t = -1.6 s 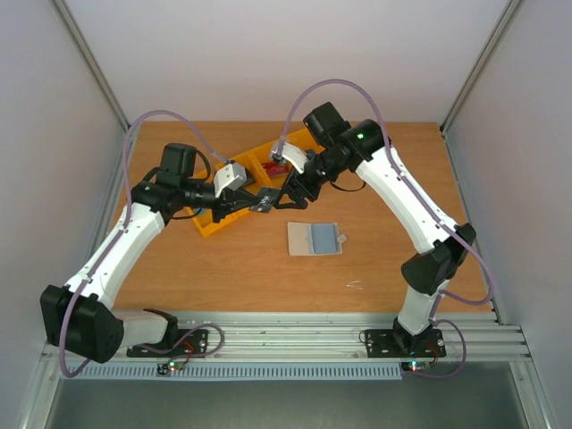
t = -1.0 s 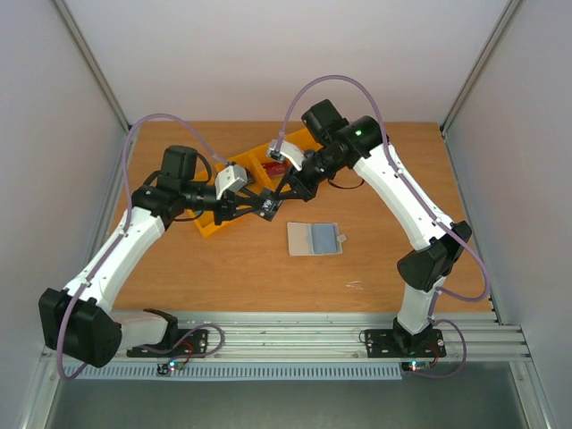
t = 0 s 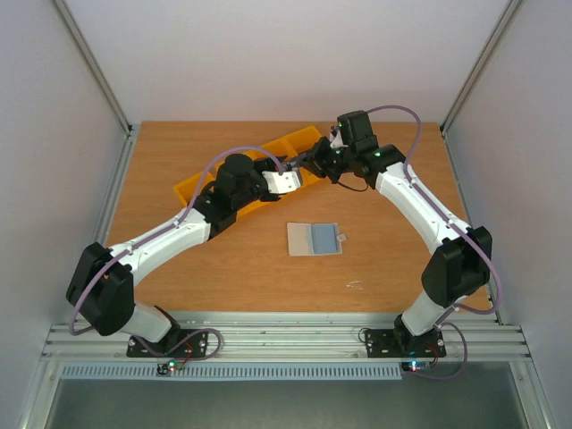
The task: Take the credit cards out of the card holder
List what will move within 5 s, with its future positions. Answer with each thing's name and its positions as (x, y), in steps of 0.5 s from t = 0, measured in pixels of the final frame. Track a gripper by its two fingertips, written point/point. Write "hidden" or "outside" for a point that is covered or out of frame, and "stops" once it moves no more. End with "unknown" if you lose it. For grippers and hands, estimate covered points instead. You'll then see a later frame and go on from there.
black VIP card: (293, 164) (291, 162) (290, 160) hidden (241, 182) (241, 181) (240, 181) (240, 181) hidden hidden hidden
robot's left gripper: (287, 156)/(293, 173) (286, 156)/(291, 167) (285, 158)/(285, 158) (264, 159)/(264, 159) (242, 164)/(242, 164) (238, 171)/(238, 171) (237, 166)/(237, 166) (237, 162)/(239, 167) (238, 162)/(242, 176) (241, 154)/(247, 172) (265, 168)/(276, 186)
robot's right gripper: (299, 163)/(299, 163) (296, 155)/(296, 155) (294, 156)/(294, 156) (303, 144)/(322, 150) (341, 141)/(371, 146) (345, 144)/(374, 148) (343, 143)/(371, 147) (341, 143)/(369, 146) (341, 142)/(369, 145) (341, 141)/(368, 142) (328, 182)/(349, 179)

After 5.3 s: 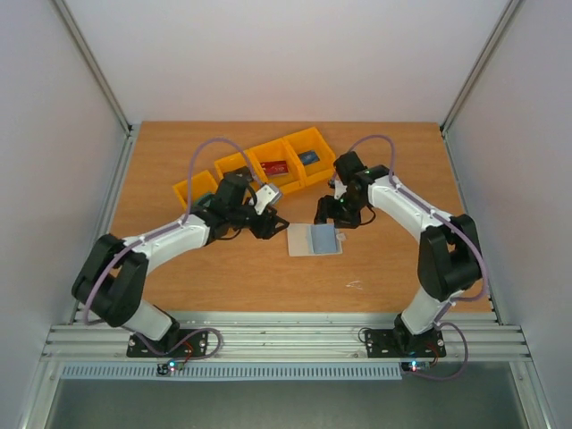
beige card holder with clear sleeves: (315, 239) (314, 239) (312, 241) (314, 242) (315, 242) (316, 241) (314, 242) (304, 241) (296, 240) stops
red credit card: hidden hidden hidden hidden (326, 241) (326, 240) (326, 240) (316, 242) (307, 241) stops
robot's left gripper: (277, 211)/(288, 224) (280, 233)/(290, 243) (284, 233)/(291, 241) (286, 234)/(292, 241) (286, 235)/(292, 242) (286, 235)/(292, 243) (275, 228)/(283, 238) (282, 221)/(296, 234) (278, 223)/(292, 232) (274, 222)/(289, 228) (287, 225)/(298, 228)
robot's right gripper: (315, 226)/(332, 223) (320, 239)/(333, 236) (313, 238)/(324, 237) (294, 235)/(303, 234) (299, 223)/(308, 223) (329, 230)/(345, 228) (329, 239)/(343, 237) (319, 243)/(331, 245) (312, 243)/(322, 246) stops

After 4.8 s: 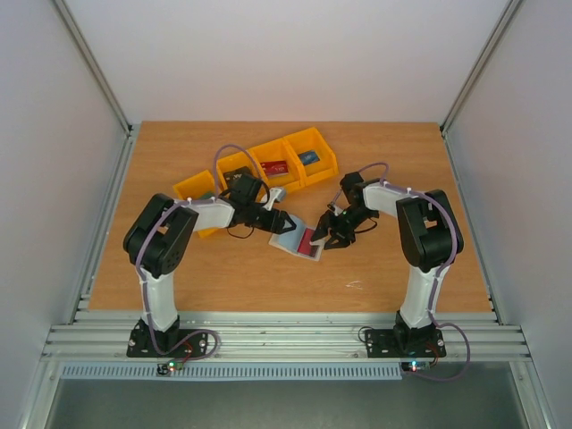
beige card holder with clear sleeves: (298, 238) (300, 237) (300, 204) (298, 174) (294, 159) (293, 152) (287, 160) (277, 168) (272, 166) stops
red credit card: (308, 242) (307, 241) (313, 208) (311, 178) (307, 162) (308, 155) (301, 162) (290, 170) (285, 169) stops
robot's left gripper: (284, 223)/(296, 227) (299, 225)/(299, 225) (298, 195)/(299, 195) (279, 155)/(279, 156) (274, 151)/(274, 153) (262, 138)/(270, 149) (246, 150)/(259, 159) (272, 172)/(276, 178) (273, 171)/(276, 177) (272, 168)/(272, 168) (270, 168)/(270, 168)
robot's right gripper: (311, 243)/(322, 246) (311, 242)/(321, 245) (323, 208)/(336, 204) (325, 175)/(332, 149) (316, 170)/(317, 157) (314, 165)/(314, 164) (319, 167)/(319, 167) (293, 178)/(294, 177) (291, 174)/(291, 173) (287, 170)/(287, 169) (292, 176)/(291, 165)

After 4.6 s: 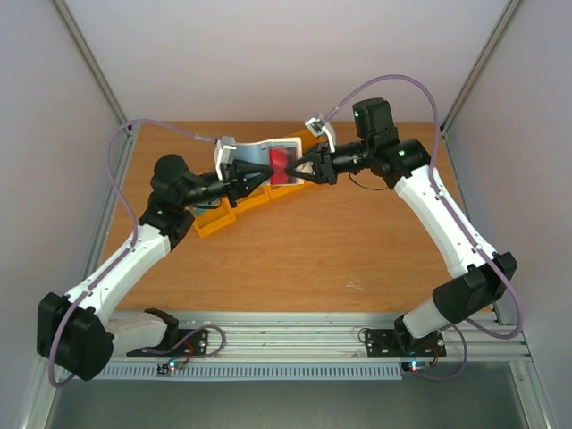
beige card holder with clear sleeves: (268, 163) (270, 164) (271, 166) (272, 167) (272, 168) (296, 160) (321, 154) (336, 150) (351, 146) (359, 144) (357, 144)
red credit card: (282, 166) (282, 167) (281, 168) (281, 169) (279, 170) (271, 166) (261, 164) hidden (278, 166) stops
robot's left gripper: (272, 168)/(272, 168) (270, 169)/(270, 169) (269, 169)/(270, 171) (269, 169)/(269, 171) (268, 171)/(268, 171) (262, 170)/(262, 170) (252, 169)/(252, 169) (257, 160)/(257, 160) (267, 147)/(267, 147) (275, 148)/(275, 148) (271, 153)/(271, 153)
robot's right gripper: (286, 174)/(287, 167) (293, 176)/(293, 168) (293, 175)/(293, 174) (294, 176)/(293, 175) (294, 178)/(294, 177) (301, 176)/(301, 175) (334, 164)/(335, 163) (345, 157)/(346, 156) (362, 153)/(363, 153) stops

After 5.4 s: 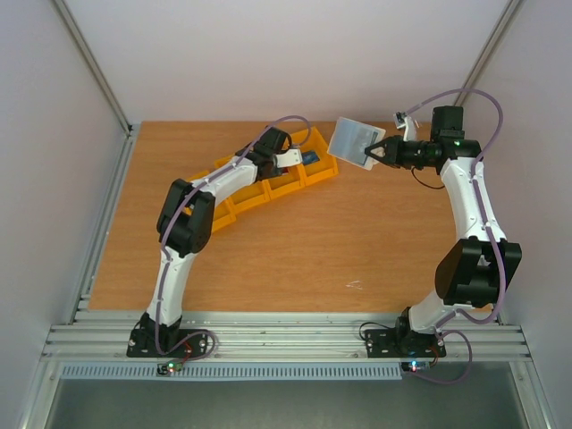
beige card holder with clear sleeves: (356, 143) (356, 142) (356, 142) (356, 142) (350, 141) (319, 154) (298, 162) (291, 163) stops
robot's left gripper: (272, 156)/(272, 156) (272, 160)/(272, 160) (274, 159)/(274, 162) (277, 159)/(278, 165) (282, 128)/(292, 151) (285, 148)/(294, 167) (281, 160)/(282, 169) (285, 166)/(285, 167) (286, 167)/(286, 168) (284, 151)/(289, 178) (284, 157)/(284, 158)
robot's right gripper: (366, 151)/(366, 151) (365, 151)/(366, 150) (365, 150)/(366, 150) (365, 150)/(366, 150) (363, 150)/(364, 150) (334, 163)/(334, 162) (313, 175)/(313, 174) (303, 167)/(305, 162) (294, 165)/(295, 158) stops

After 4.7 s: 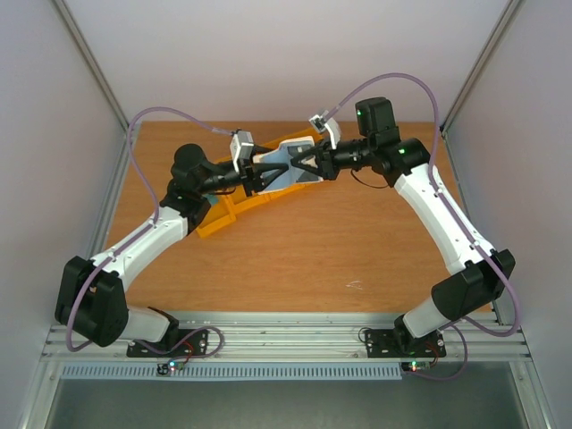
beige card holder with clear sleeves: (289, 164) (289, 165) (289, 166) (298, 166) (315, 164) (299, 169) (289, 169) (288, 167) (286, 166) (284, 164) (280, 159)
black VIP card: (304, 164) (305, 165) (305, 167) (313, 167) (326, 165) (309, 170) (298, 172) (299, 170) (298, 170) (296, 167) (292, 163)
robot's left gripper: (282, 151)/(287, 163) (283, 155)/(283, 156) (283, 160)/(283, 160) (282, 159)/(283, 160) (255, 145)/(268, 156) (290, 168)/(293, 178) (288, 166)/(291, 170) (287, 165)/(290, 172) (285, 167)/(287, 173) (285, 163)/(287, 170) (283, 155)/(283, 155)
robot's right gripper: (291, 164)/(291, 163) (293, 168)/(294, 160) (307, 163)/(308, 153) (309, 158)/(309, 157) (326, 153)/(327, 153) (309, 159)/(309, 158) (296, 162)/(296, 161) (299, 160)/(299, 159) (298, 161)/(299, 160) (298, 156)/(298, 155) (294, 152)/(294, 152)

